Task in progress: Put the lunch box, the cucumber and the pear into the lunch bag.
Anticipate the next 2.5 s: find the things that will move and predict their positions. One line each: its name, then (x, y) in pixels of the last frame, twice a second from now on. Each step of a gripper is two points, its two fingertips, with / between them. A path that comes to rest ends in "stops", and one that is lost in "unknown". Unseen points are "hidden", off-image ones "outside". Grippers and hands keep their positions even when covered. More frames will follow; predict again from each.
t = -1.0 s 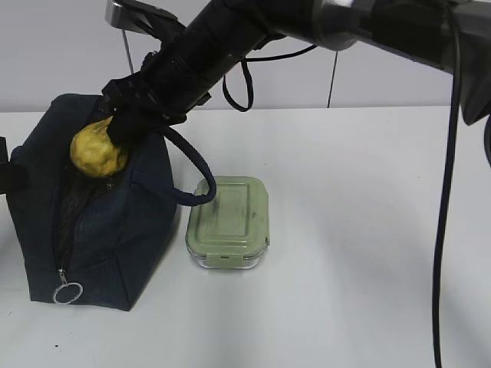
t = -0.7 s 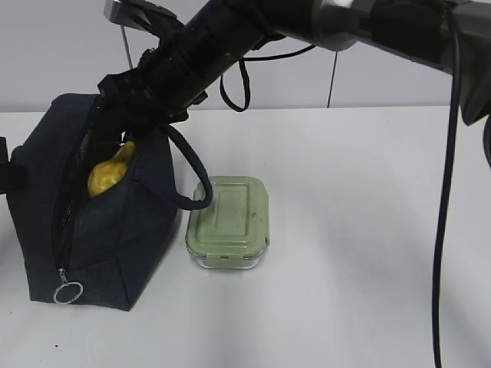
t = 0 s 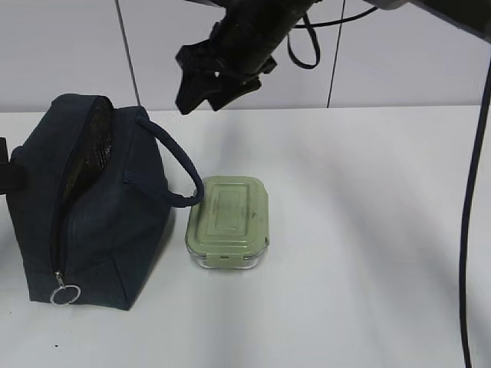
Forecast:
robot's right gripper: (183, 107)/(209, 105) (255, 68)/(281, 71) (278, 116)/(303, 118) (293, 171)/(312, 177) (279, 222)/(295, 229) (272, 206)/(290, 214)

